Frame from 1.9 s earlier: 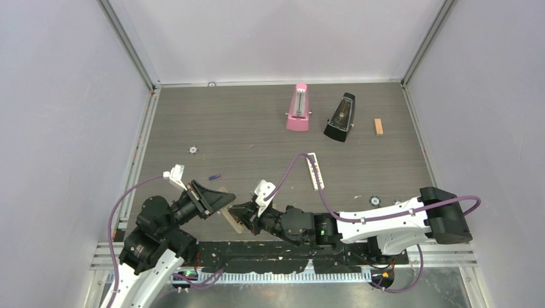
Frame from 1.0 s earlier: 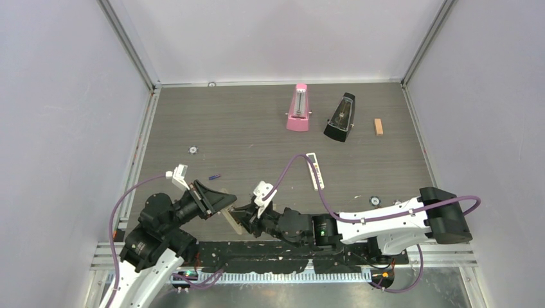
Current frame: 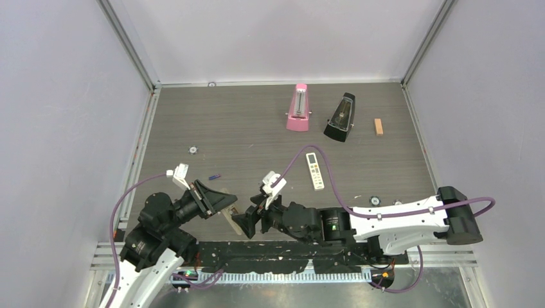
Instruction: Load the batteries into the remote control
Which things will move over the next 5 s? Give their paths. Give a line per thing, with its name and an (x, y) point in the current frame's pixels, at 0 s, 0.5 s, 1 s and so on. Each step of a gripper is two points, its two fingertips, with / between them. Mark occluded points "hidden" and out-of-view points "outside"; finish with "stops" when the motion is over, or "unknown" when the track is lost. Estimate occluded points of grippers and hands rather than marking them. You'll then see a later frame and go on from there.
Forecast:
robot's right gripper: (233, 216)/(250, 199) (232, 214)/(245, 203) (233, 213)/(242, 205) (237, 209)/(244, 203) (237, 211)/(247, 201) (237, 212)/(248, 201) (237, 207)/(252, 195) (238, 207)/(249, 203) (236, 207)/(244, 207) stops

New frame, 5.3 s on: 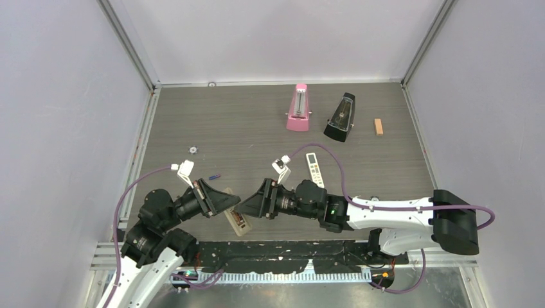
robot's right gripper: (235, 208)/(242, 208) (234, 209)/(239, 209) (233, 212)/(238, 211) (233, 214)/(237, 213) (234, 220)/(242, 215) (233, 221)/(241, 212) (234, 219)/(243, 209) (234, 218)/(241, 211) (235, 216)/(241, 211) (237, 219)/(251, 204) (232, 232)/(243, 213)

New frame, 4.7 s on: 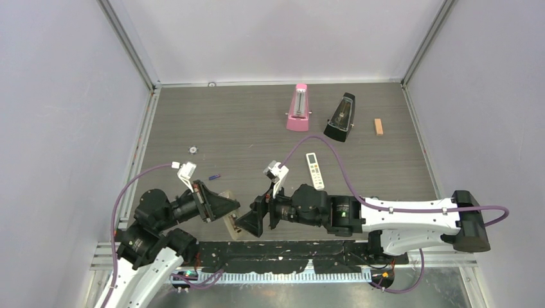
beige remote control: (232, 215) (231, 217) (229, 218) (234, 217) (233, 214) (212, 202) (174, 196) (172, 196) (177, 195) (188, 195) (201, 196)
black and copper battery: (235, 221) (233, 224) (231, 225) (237, 224) (238, 221) (218, 207) (182, 198) (181, 199) (185, 198) (196, 199) (208, 200)
robot's left gripper: (237, 201)/(239, 202) (235, 203)/(235, 207) (233, 204)/(233, 209) (233, 205)/(233, 211) (234, 206)/(234, 211) (200, 191)/(203, 194) (165, 191)/(170, 190) (165, 190)/(170, 190) (170, 188)/(175, 188) (173, 188)/(178, 188) (182, 188)/(188, 188)
robot's right gripper: (236, 222)/(250, 206) (229, 238)/(237, 219) (227, 240)/(229, 234) (236, 239)/(237, 233) (238, 242)/(239, 235) (240, 223)/(248, 207) (217, 186)/(229, 174) (216, 186)/(223, 171) (216, 177)/(219, 169) (217, 174)/(218, 173) (242, 179)/(243, 178)

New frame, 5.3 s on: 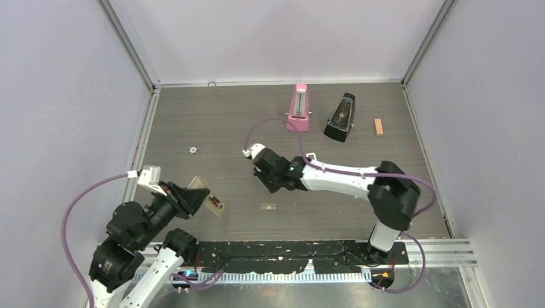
beige remote control: (207, 196) (235, 199) (240, 199) (240, 199) (237, 199) (236, 200) (235, 200) (234, 200) (231, 200) (228, 198) (227, 198)
black and copper battery: (215, 201) (240, 204) (245, 204) (244, 204) (242, 204) (241, 205) (240, 206) (239, 206) (237, 204) (234, 203) (233, 203)
robot's left gripper: (203, 188)/(208, 188) (234, 190)/(237, 190) (237, 188)/(240, 189) (236, 189)/(239, 189) (233, 189)/(237, 190) (232, 190)/(236, 190) (232, 191)/(235, 191) (230, 190)/(234, 191) (228, 190)/(232, 190) (224, 189)/(228, 189) (224, 189)/(228, 190)
robot's right gripper: (269, 185)/(270, 184) (301, 206)/(302, 205) (295, 208)/(305, 199) (291, 209)/(299, 202) (289, 223)/(291, 222) (296, 217)/(297, 216) (298, 209)/(300, 209) (287, 205)/(295, 205) (275, 200)/(289, 206) (286, 202)/(296, 211) (291, 200)/(298, 209)

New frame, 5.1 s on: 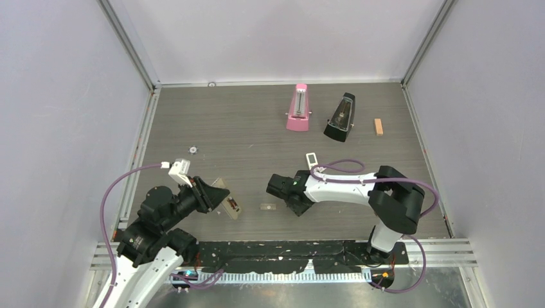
beige remote control: (227, 198) (226, 199) (226, 200) (238, 202) (250, 202) (254, 199) stops
black and copper battery: (232, 203) (232, 204) (232, 205) (243, 207) (254, 206) (257, 202) hidden hidden hidden hidden hidden
robot's left gripper: (223, 189)/(228, 190) (223, 189)/(227, 189) (223, 190)/(227, 191) (234, 193)/(237, 193) (250, 190)/(252, 191) (250, 187)/(250, 188) stops
robot's right gripper: (291, 200)/(298, 208) (289, 201)/(294, 205) (288, 201)/(290, 202) (284, 198)/(286, 197) (274, 210)/(276, 208) (261, 211)/(263, 208) (260, 205)/(262, 203) (259, 206)/(261, 203) (258, 205)/(261, 202) (257, 206)/(261, 201) (258, 203)/(275, 190)

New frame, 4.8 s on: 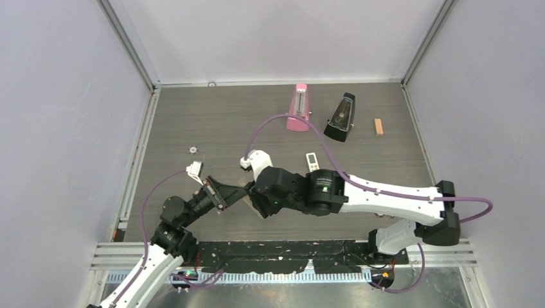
beige remote control: (253, 198) (251, 193) (246, 187) (244, 187) (243, 186) (244, 187) (244, 188) stops
blue battery: hidden (256, 198) (251, 191) (249, 191) (247, 191) (246, 191) (247, 191) (247, 191) (247, 191) hidden hidden
black and copper battery: hidden (256, 195) (251, 188) (249, 188) stops
robot's left gripper: (248, 188)/(248, 187) (244, 183)/(243, 181) (240, 177)/(238, 176) (239, 176)/(236, 175) (237, 176)/(234, 174) (237, 176)/(234, 174) (238, 178)/(236, 176) stops
robot's right gripper: (254, 205)/(264, 195) (266, 203)/(284, 196) (261, 192)/(269, 191) (256, 192)/(267, 193) (254, 195)/(264, 196) (252, 196)/(263, 197) (251, 196)/(264, 197) (252, 197)/(265, 198) (248, 195)/(264, 197) stops

